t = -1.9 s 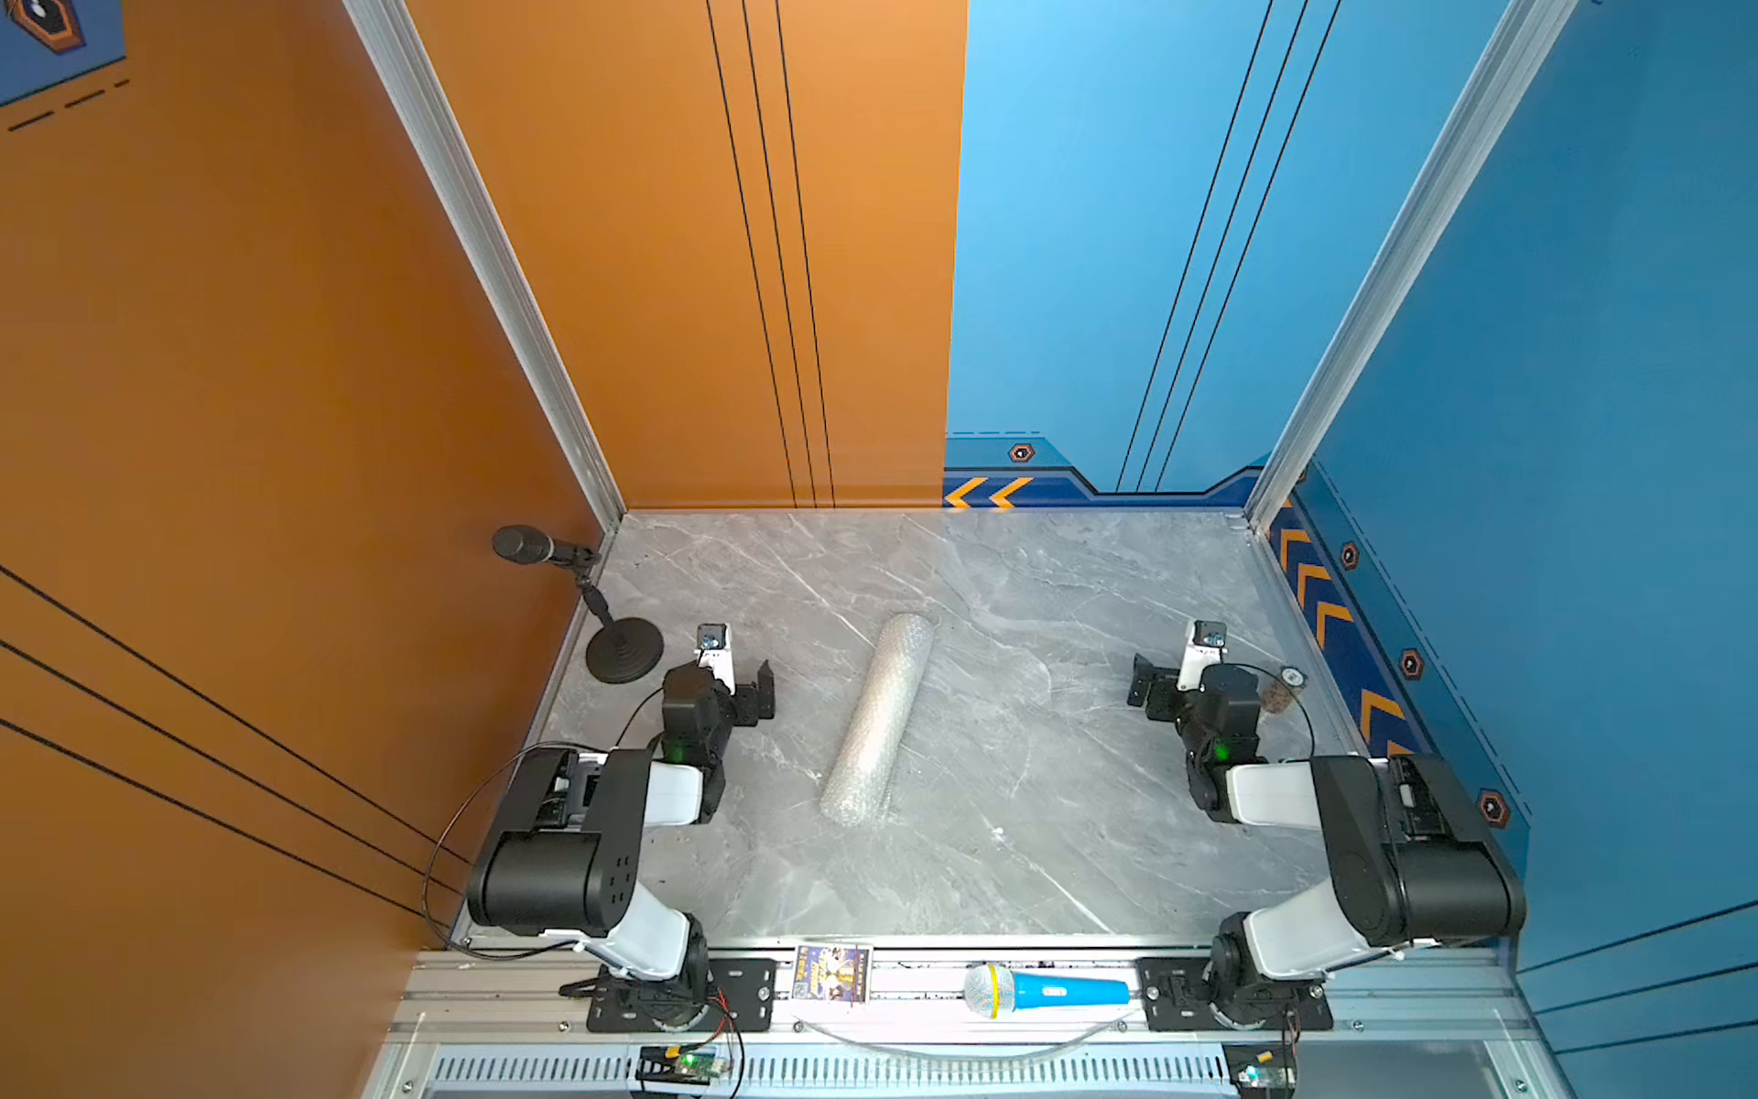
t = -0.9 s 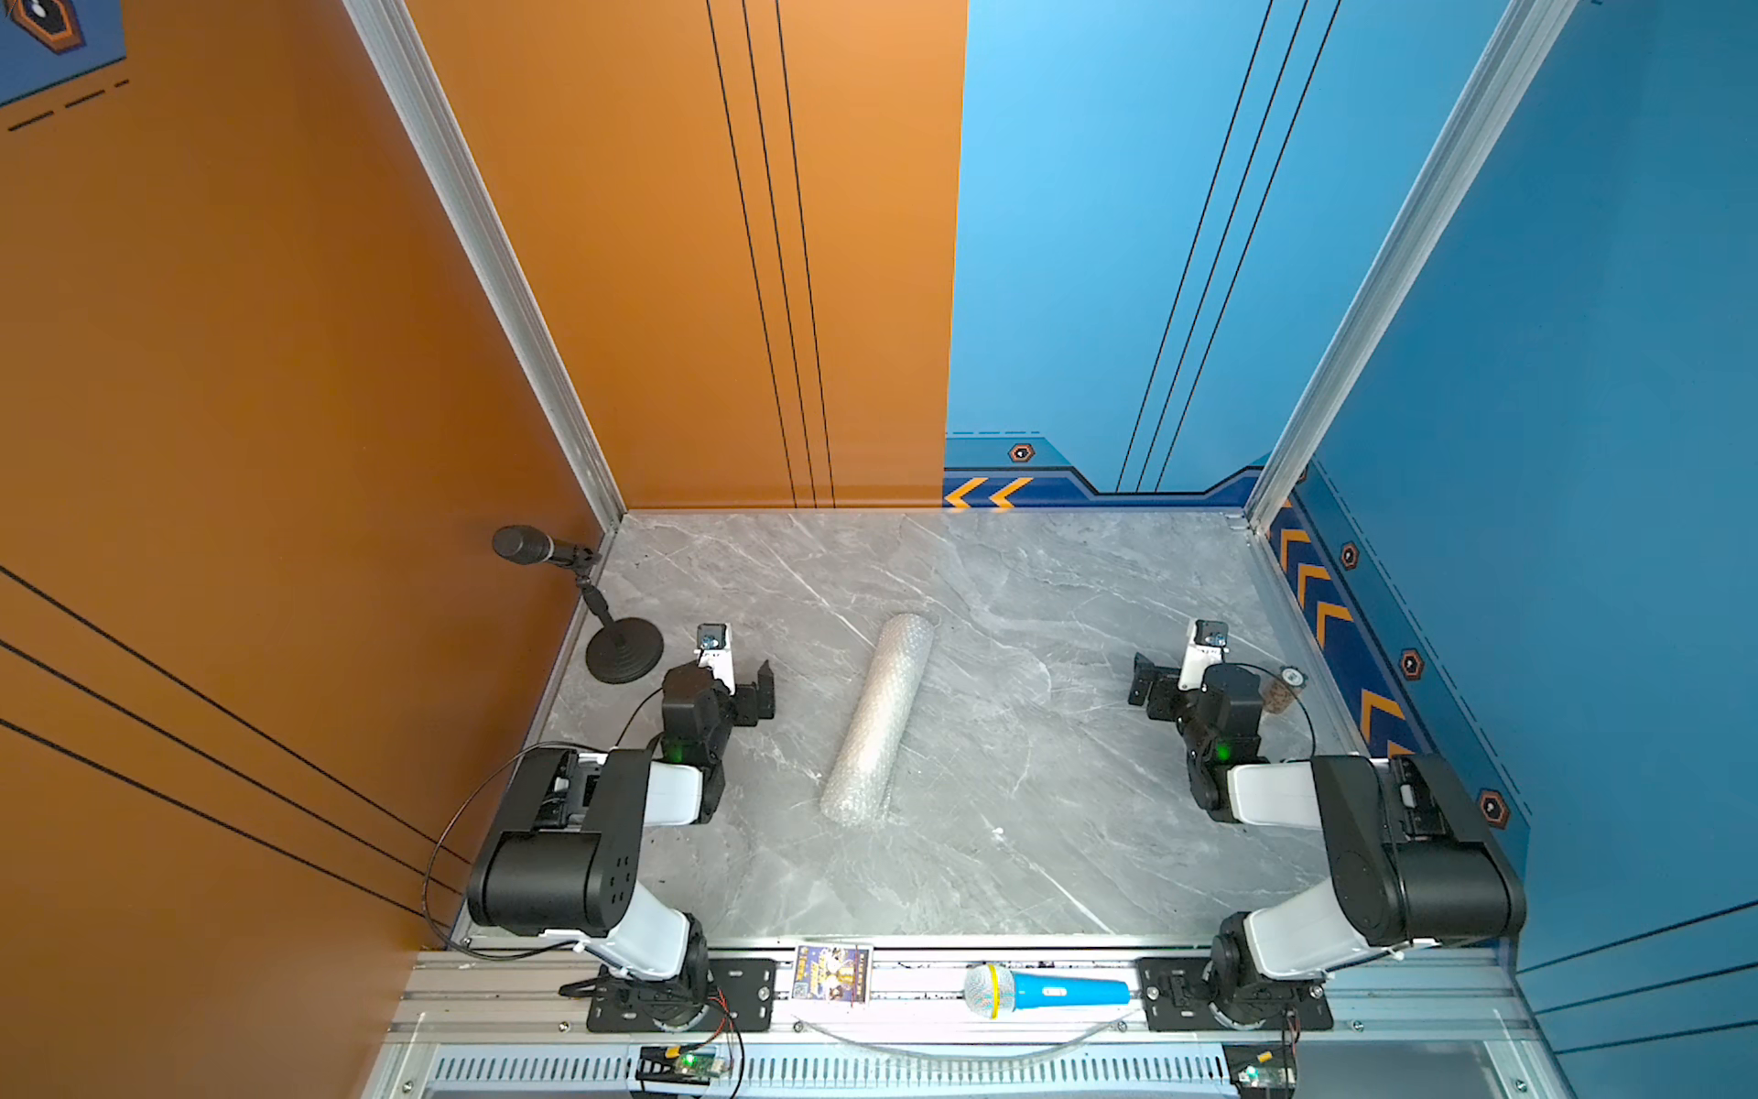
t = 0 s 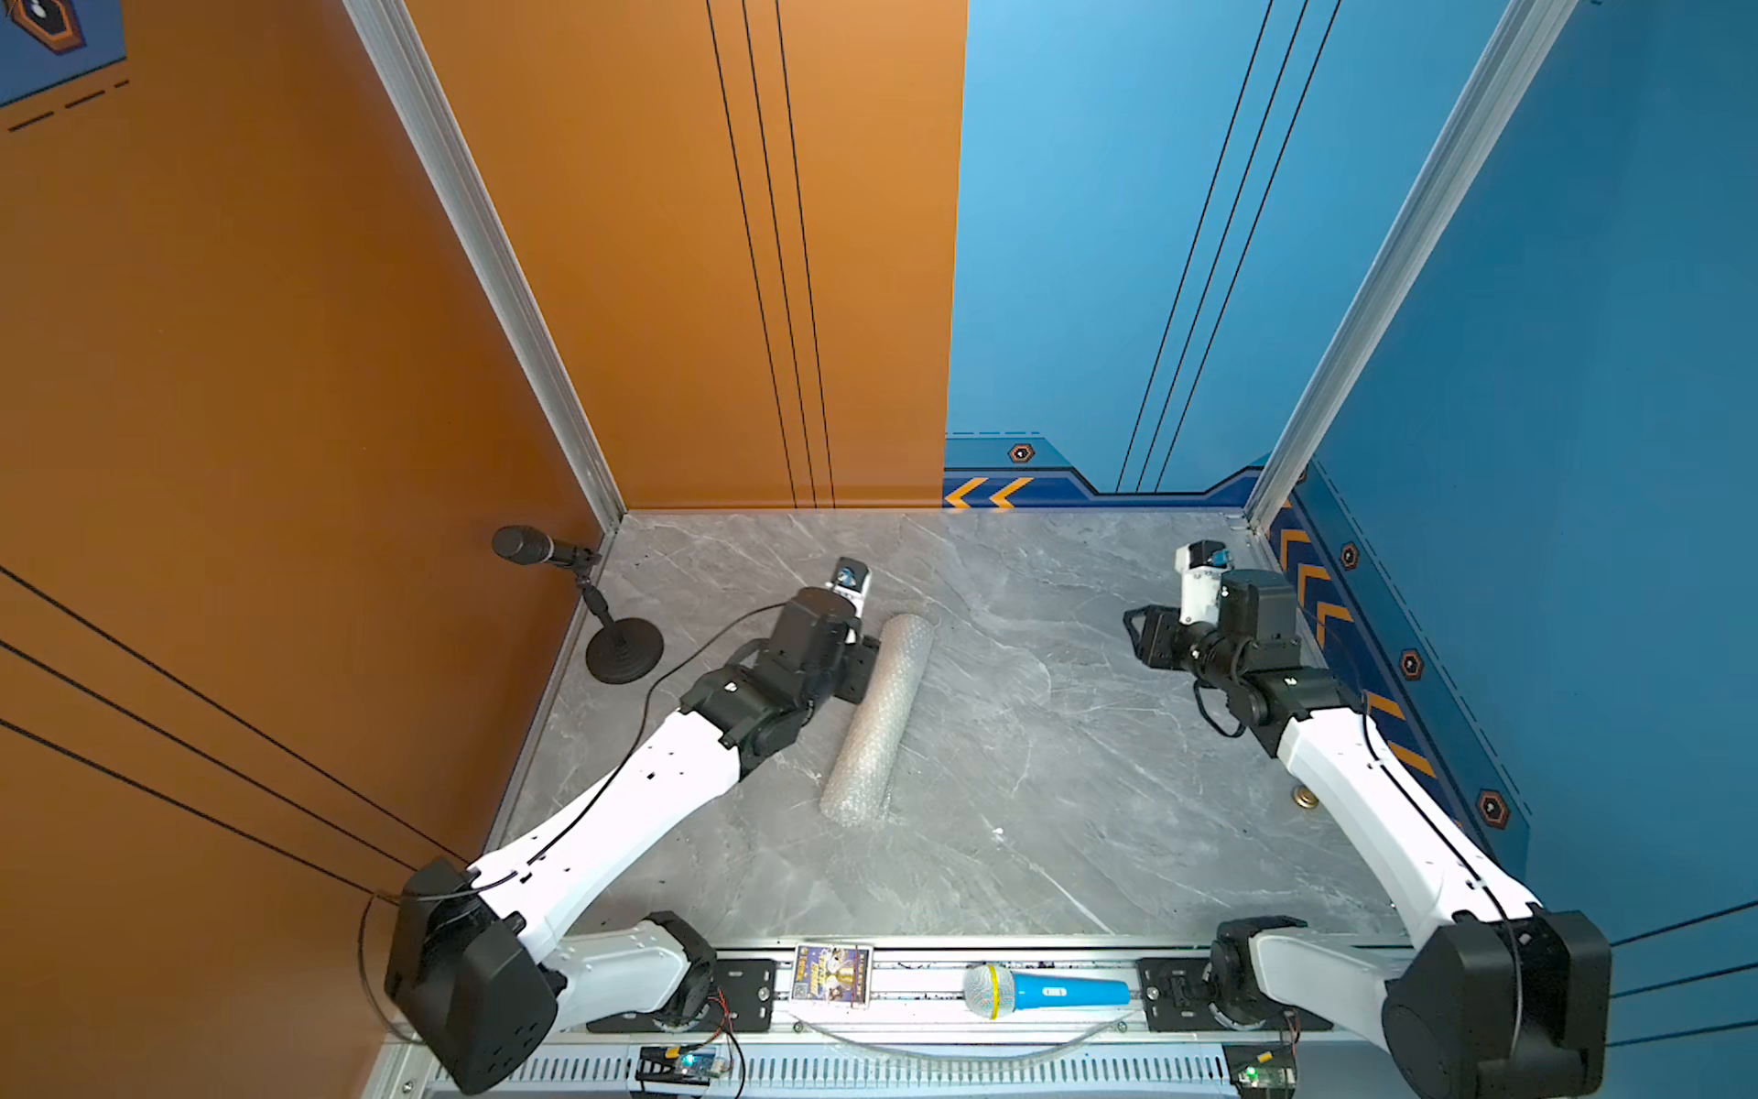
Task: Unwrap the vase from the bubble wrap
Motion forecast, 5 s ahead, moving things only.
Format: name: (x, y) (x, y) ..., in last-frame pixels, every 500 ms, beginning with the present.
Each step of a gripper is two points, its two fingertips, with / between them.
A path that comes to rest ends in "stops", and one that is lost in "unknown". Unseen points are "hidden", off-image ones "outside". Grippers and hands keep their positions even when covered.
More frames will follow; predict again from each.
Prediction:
robot's left gripper: (833, 629)/(871, 644) (847, 708)/(887, 726) (853, 716)/(895, 737) (835, 699)/(878, 713) (815, 696)/(857, 705) (811, 695)/(853, 703) (810, 695)/(851, 701) (813, 695)/(853, 701) (812, 696)/(852, 701) (823, 700)/(863, 706) (848, 683)/(889, 689)
robot's right gripper: (1124, 618)/(1153, 621) (1031, 707)/(1059, 705) (973, 718)/(1001, 716) (946, 715)/(973, 714) (923, 722)/(944, 722) (907, 710)/(924, 713) (903, 701)/(919, 705) (898, 699)/(912, 702) (897, 693)/(902, 695) (922, 697)/(923, 697) (927, 693)/(932, 694)

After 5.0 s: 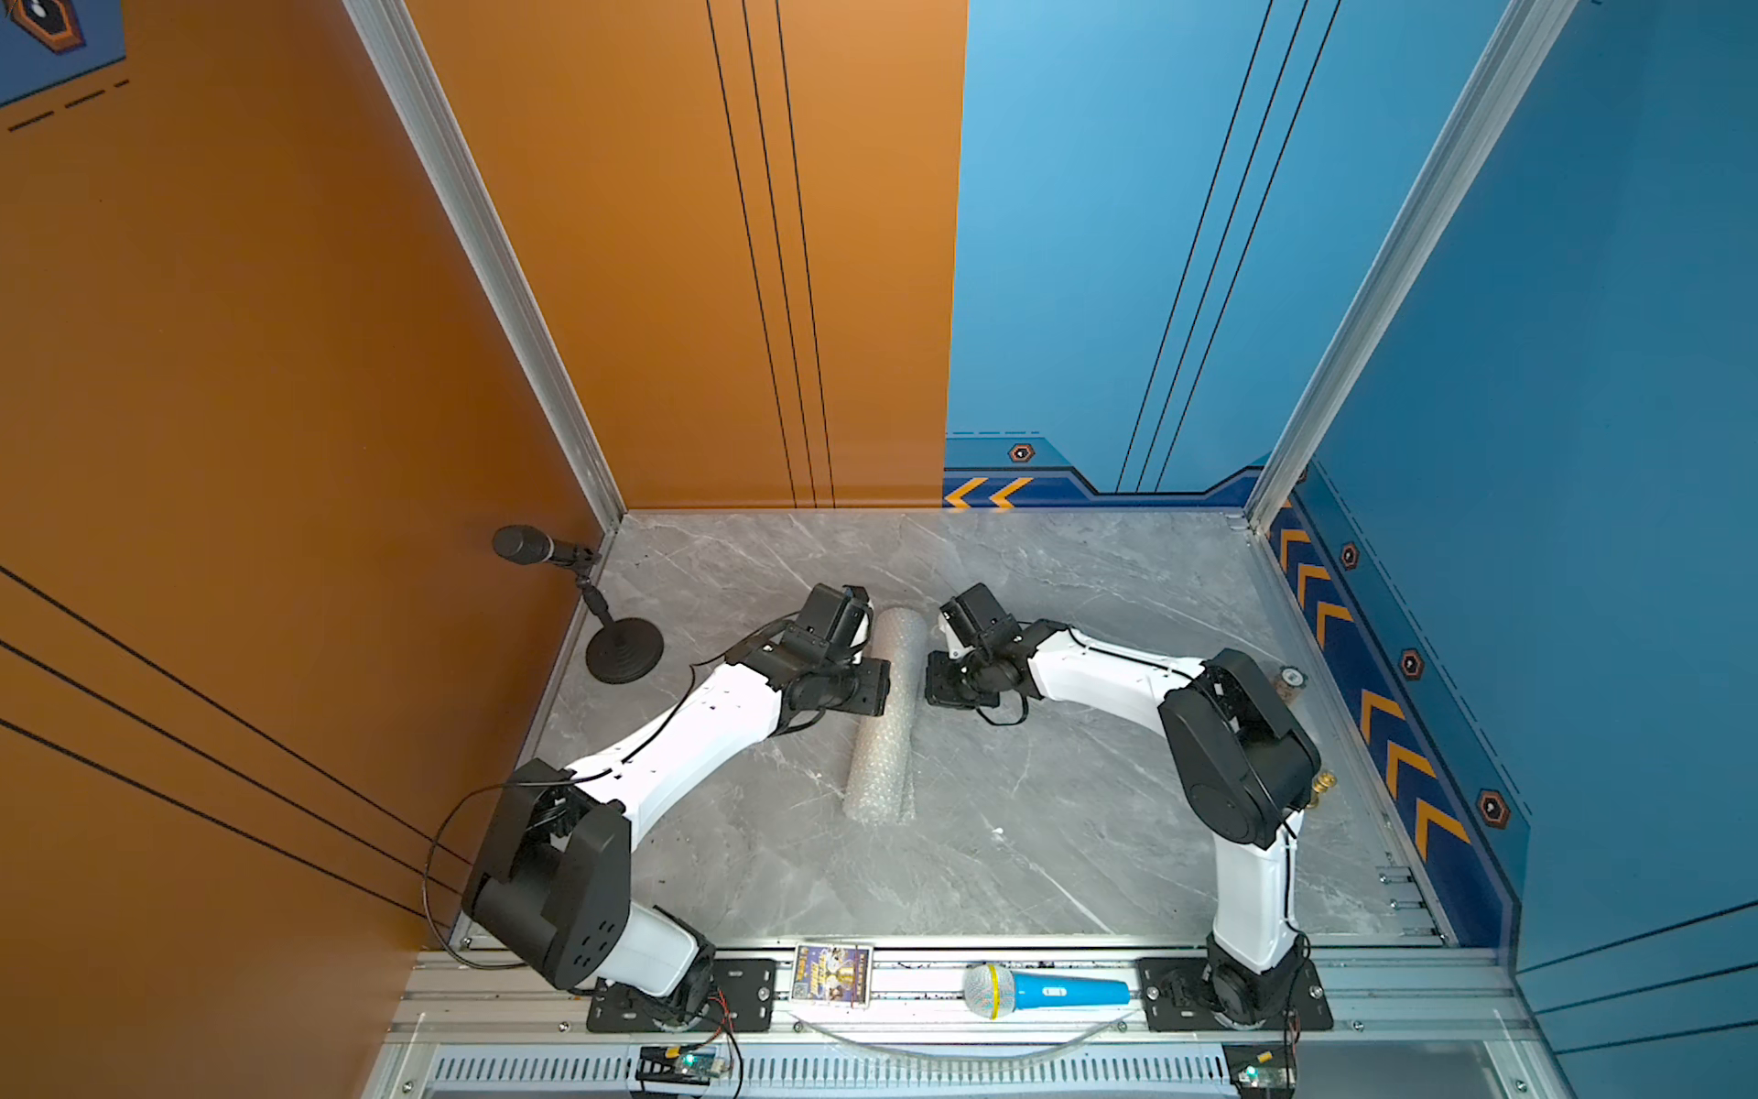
white ribbed vase: (887, 706) (887, 706) (880, 706) (876, 706) (871, 706) (865, 705) (858, 703) stops
robot's left gripper: (848, 683)/(889, 689) (869, 701)/(909, 712) (855, 700)/(895, 709) (845, 698)/(884, 704) (845, 699)/(883, 704) (845, 702)/(882, 705) (830, 701)/(866, 701) stops
robot's right gripper: (927, 693)/(932, 694) (922, 694)/(933, 696) (911, 694)/(923, 696) (901, 693)/(914, 695) (894, 711)/(906, 712) (892, 713)/(893, 713) (890, 710)/(890, 710) (891, 711)/(892, 711) (912, 701)/(912, 701) (889, 717)/(902, 719) (881, 727)/(896, 729)

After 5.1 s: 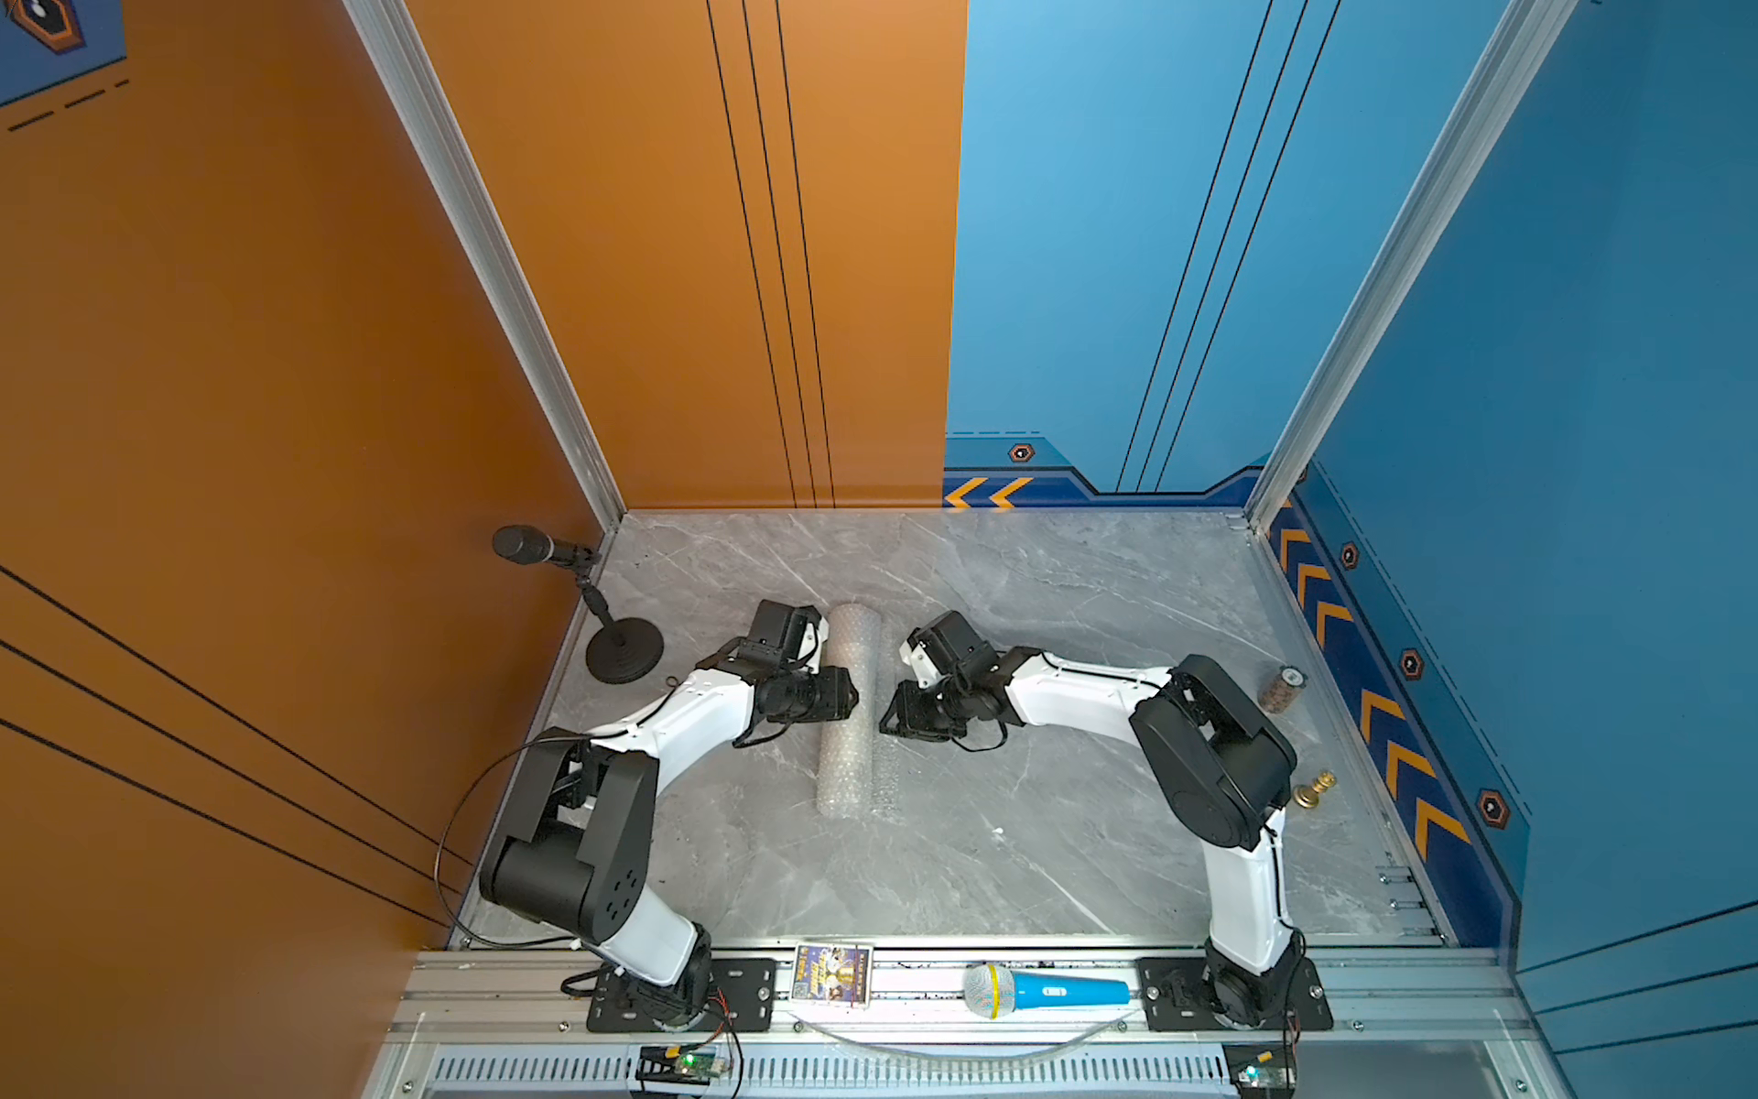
clear bubble wrap sheet: (857, 709) (856, 708) (854, 706) (854, 706) (854, 706) (878, 712) (901, 717) (926, 717) stops
white ribbed vase: (849, 701) (848, 701) (846, 701) (845, 701) (843, 701) (863, 703) (882, 706) (907, 708) (914, 709) (907, 708) (898, 707)
robot's left gripper: (819, 703)/(854, 700) (821, 703)/(856, 700) (817, 702)/(851, 697) (815, 700)/(849, 696) (816, 700)/(850, 695) (815, 701)/(849, 697) (833, 716)/(868, 714) (843, 721)/(878, 720) (898, 681)/(936, 693) (889, 696)/(925, 711) (854, 692)/(892, 701)
robot's right gripper: (882, 728)/(897, 730) (892, 734)/(909, 736) (886, 719)/(902, 723) (875, 702)/(889, 706) (883, 706)/(883, 707) (894, 699)/(895, 699) (935, 695)/(936, 695) (968, 708)/(968, 709) (977, 704)/(977, 704) stops

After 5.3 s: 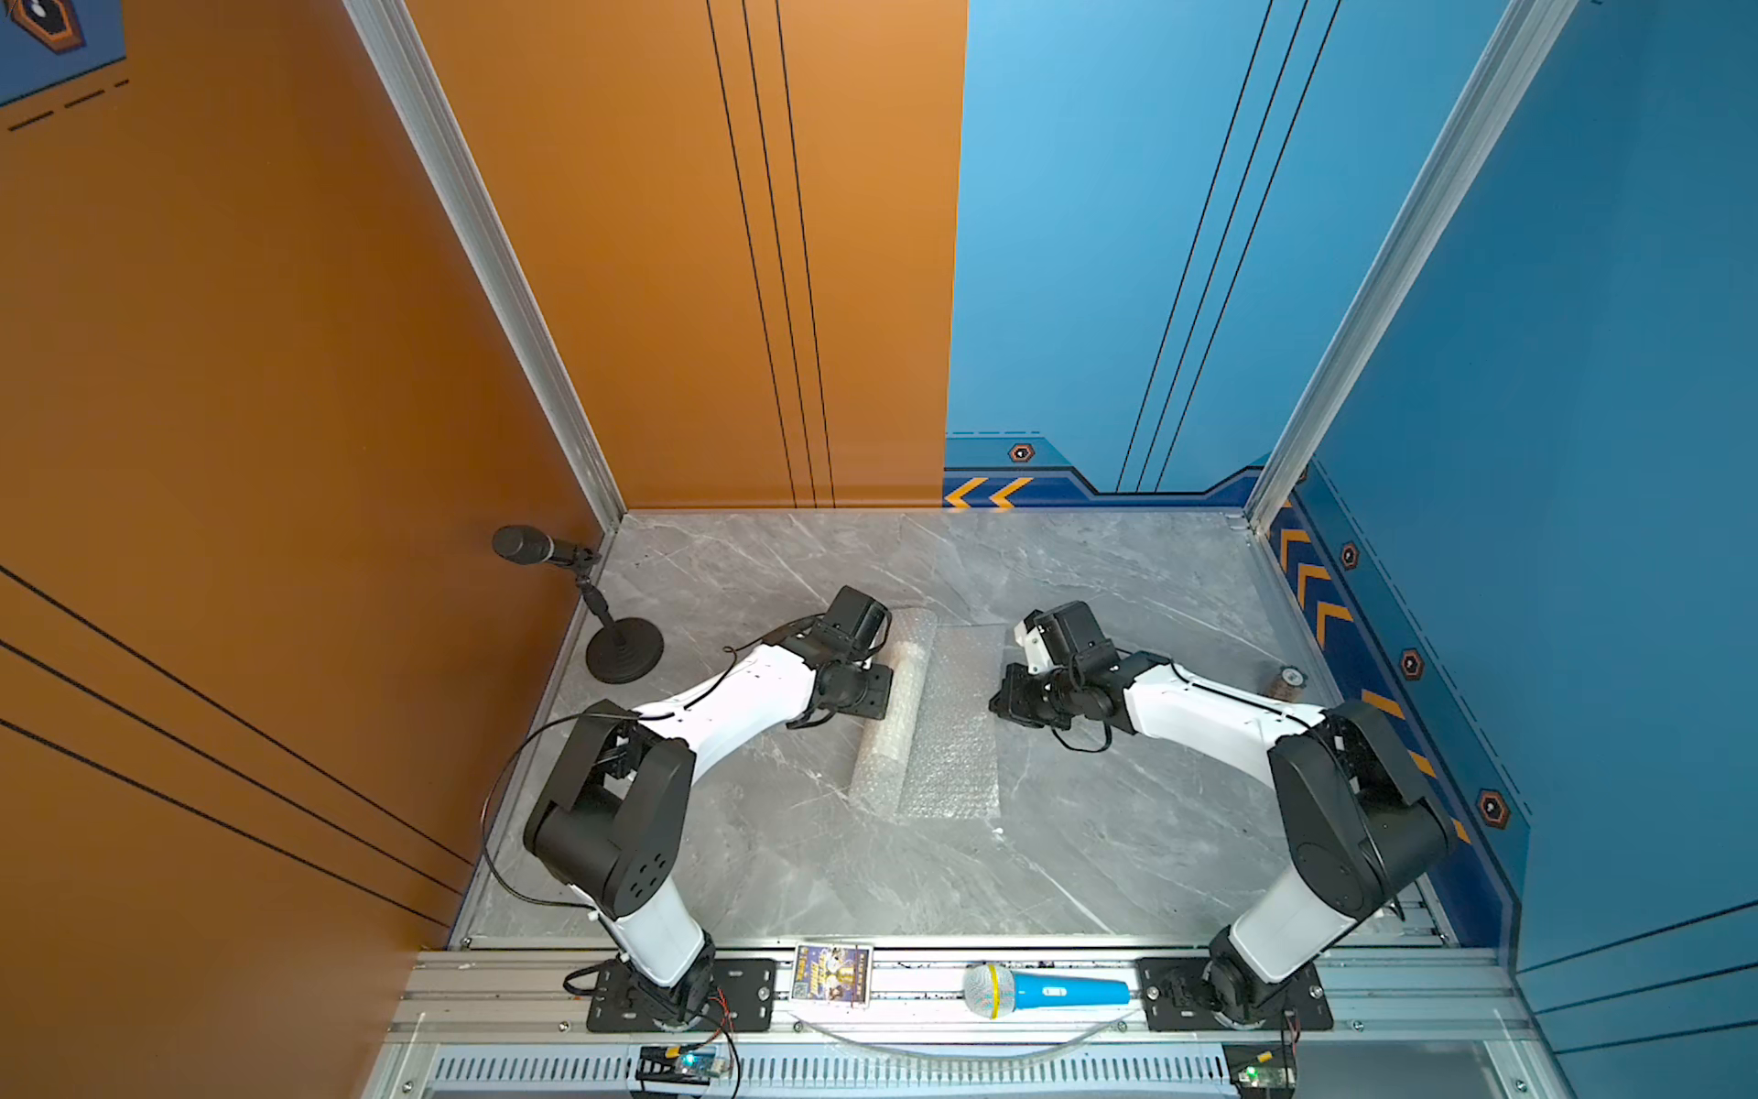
clear bubble wrap sheet: (931, 717) (933, 717) (934, 717) (934, 717) (934, 714) (948, 714) (957, 715) (967, 716) (972, 717) (965, 717) (955, 717)
robot's left gripper: (847, 693)/(885, 700) (857, 692)/(895, 701) (880, 692)/(918, 706) (875, 698)/(913, 711) (848, 687)/(885, 695) (829, 694)/(867, 700) (829, 692)/(868, 698) (900, 675)/(938, 690) (891, 690)/(929, 708) (878, 690)/(916, 704) (822, 690)/(861, 697)
robot's right gripper: (992, 706)/(993, 706) (995, 707)/(995, 707) (994, 707)/(995, 707) (996, 707)/(997, 707) (1010, 703)/(1010, 704) (1029, 704)/(1030, 704) (1057, 703)/(1057, 703) stops

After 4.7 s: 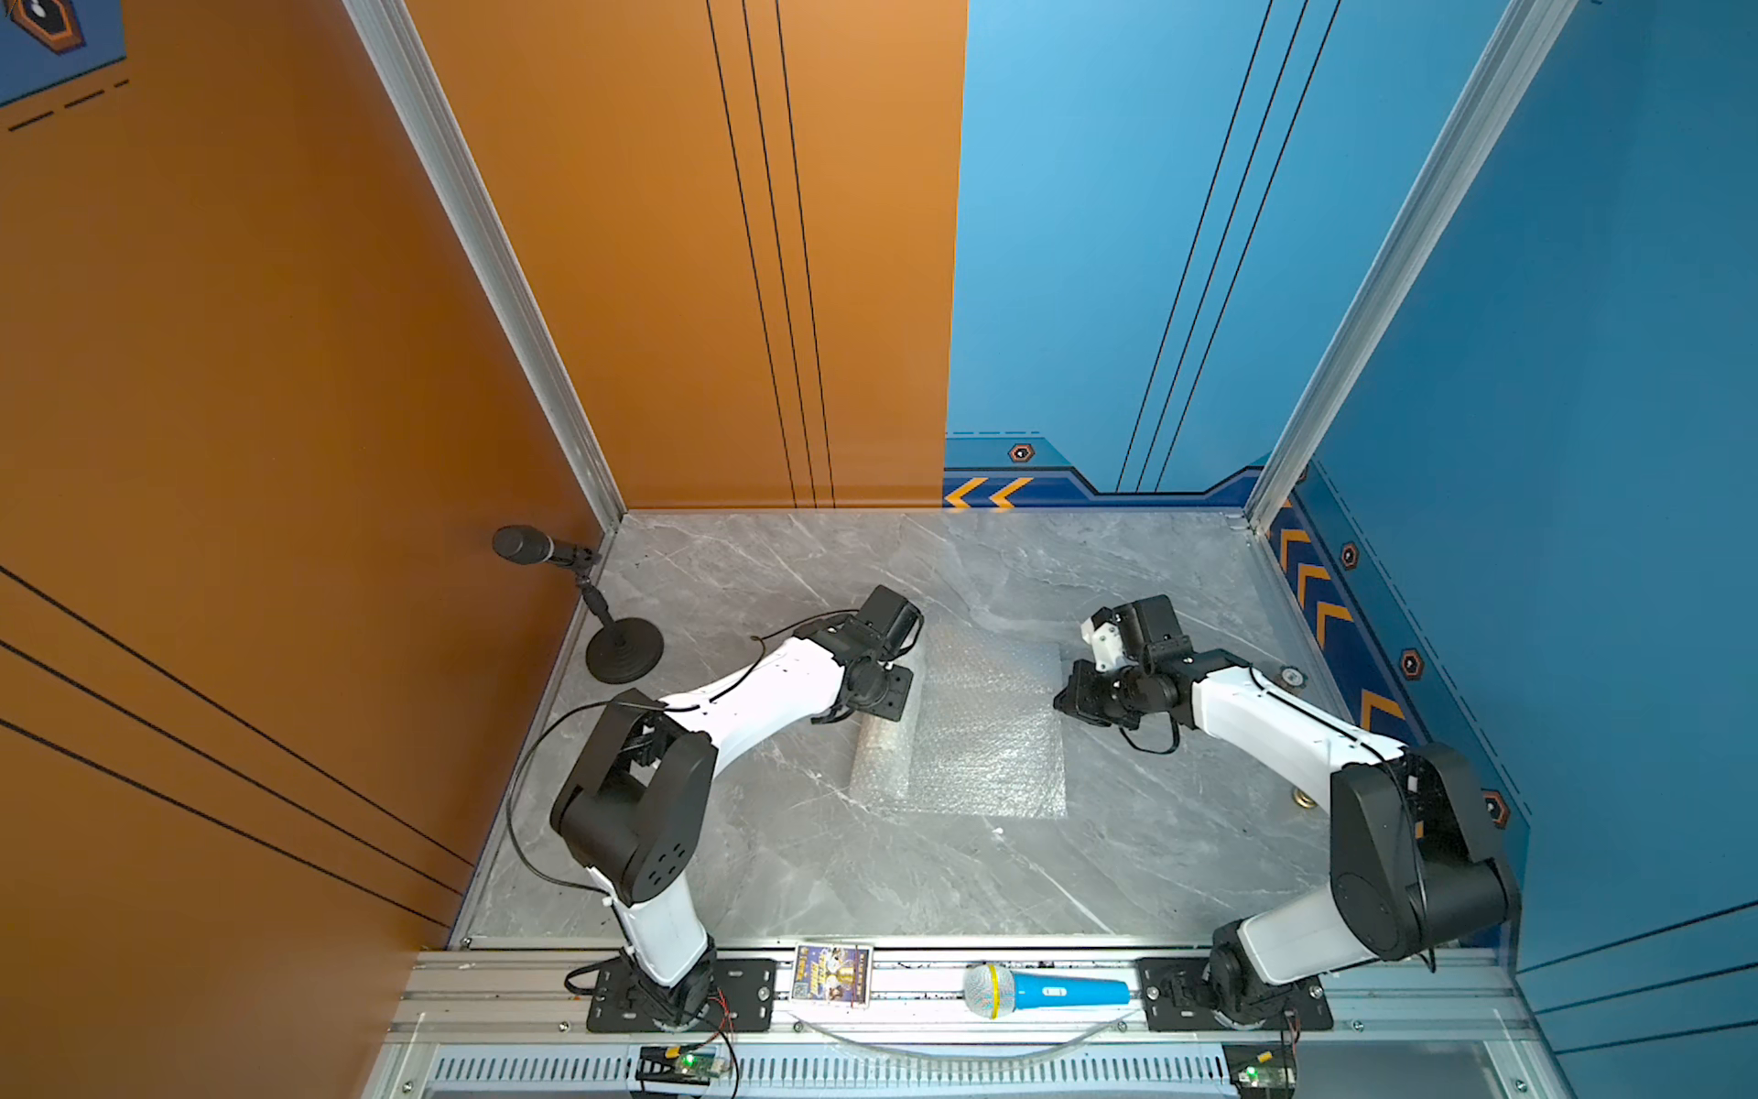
clear bubble wrap sheet: (961, 717) (950, 717) (948, 714) (942, 714) (935, 716) (928, 718) (926, 720) (925, 722) (924, 731) stops
robot's left gripper: (856, 687)/(894, 698) (809, 695)/(849, 701) (791, 711)/(831, 713) (811, 682)/(856, 685) (857, 690)/(901, 695) (861, 694)/(904, 698) (865, 697)/(902, 700) (860, 701)/(919, 706) (871, 702)/(908, 705) (878, 697)/(914, 703) (911, 693)/(944, 705)
robot's right gripper: (1057, 704)/(1057, 704) (1058, 704)/(1059, 704) (1059, 704)/(1059, 704) (1059, 705)/(1060, 705) (1059, 705)/(1060, 705) (1059, 707)/(1059, 707) (1053, 707)/(1063, 711) (1050, 706)/(1069, 712) (1053, 704)/(1071, 710) (1048, 666)/(1069, 675) (981, 648)/(1002, 662)

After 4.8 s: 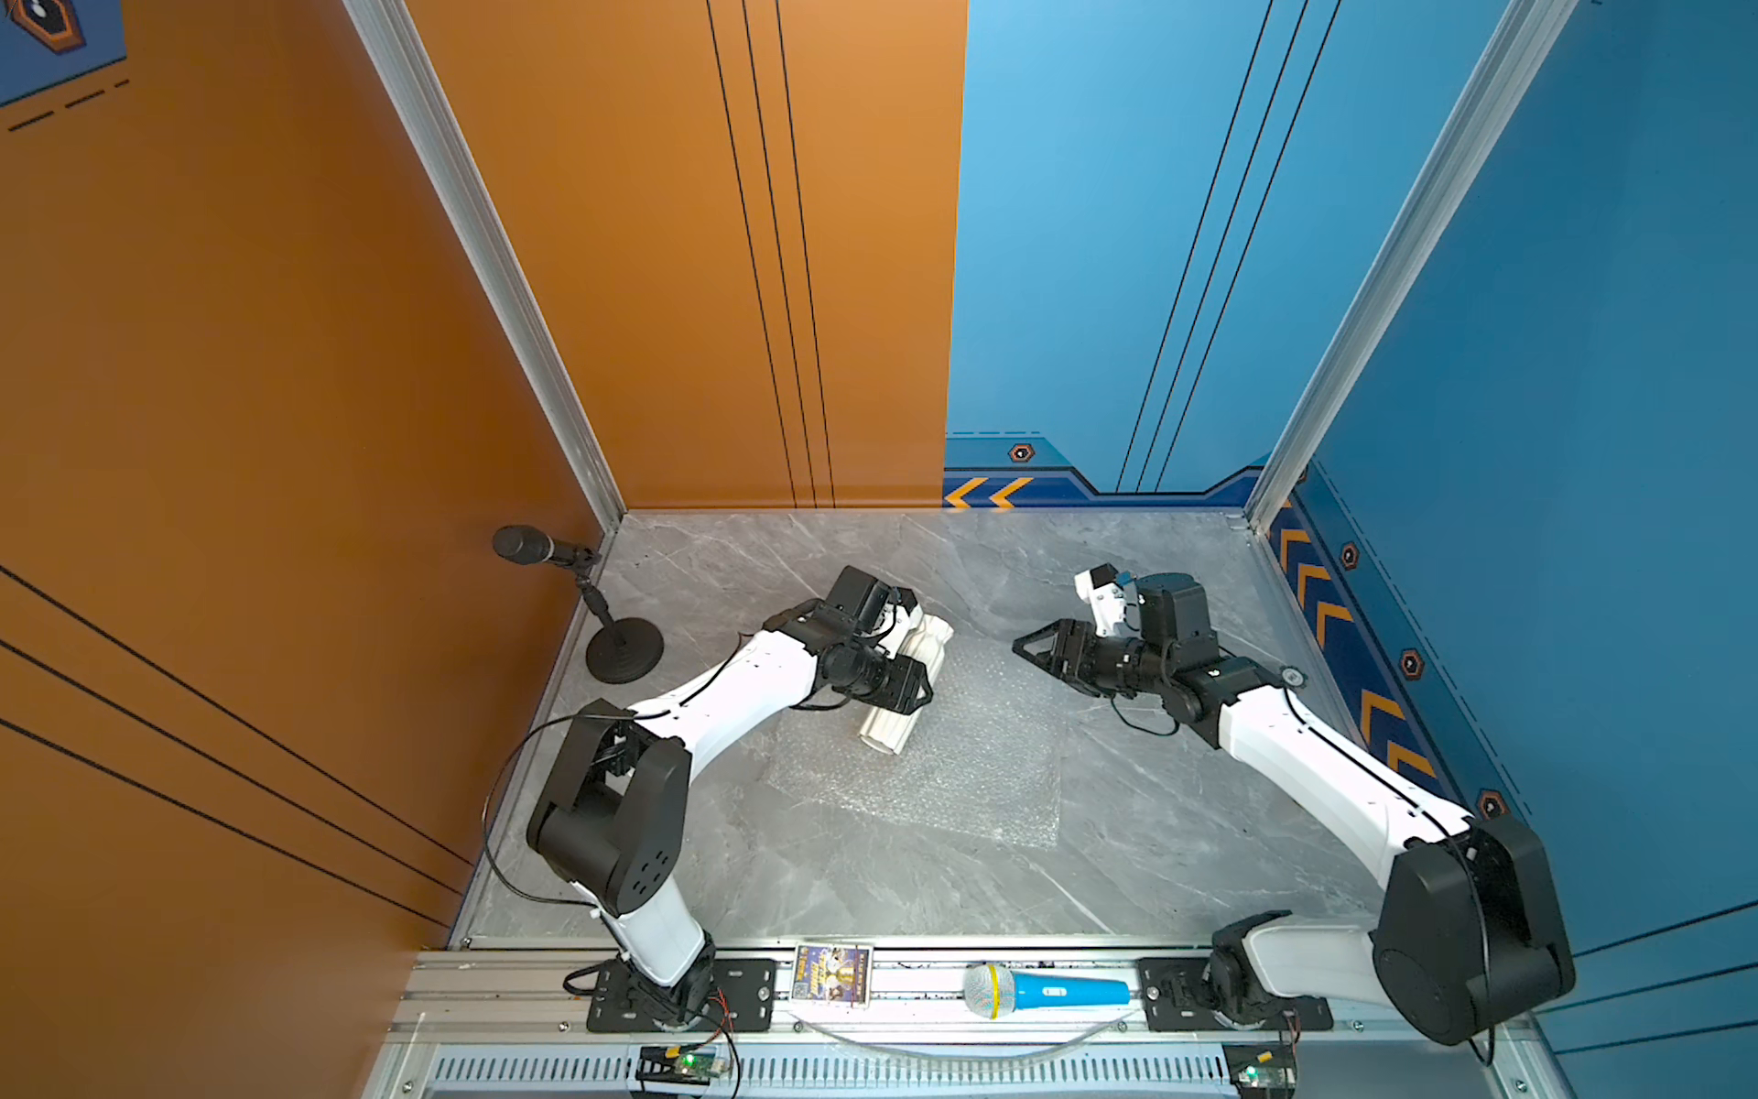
white ribbed vase: (906, 684) (922, 688) (933, 690) (937, 689) (937, 686) (942, 679) (983, 662) (1025, 626) (995, 596) (970, 577) (957, 577)
robot's left gripper: (896, 688)/(930, 698) (923, 693)/(955, 706) (929, 693)/(960, 706) (933, 692)/(963, 704) (933, 691)/(964, 703) (934, 680)/(981, 701) (888, 642)/(938, 657) (861, 634)/(914, 645) (843, 631)/(897, 637) (832, 627)/(886, 631) (822, 624)/(877, 626)
robot's right gripper: (1015, 647)/(1036, 659) (962, 645)/(983, 661) (957, 631)/(977, 648) (960, 621)/(979, 637) (963, 622)/(979, 635) (965, 612)/(983, 622) (1009, 602)/(1036, 604) (1030, 581)/(1065, 575) (989, 553)/(1022, 543) (960, 535)/(991, 526) (949, 539)/(980, 530)

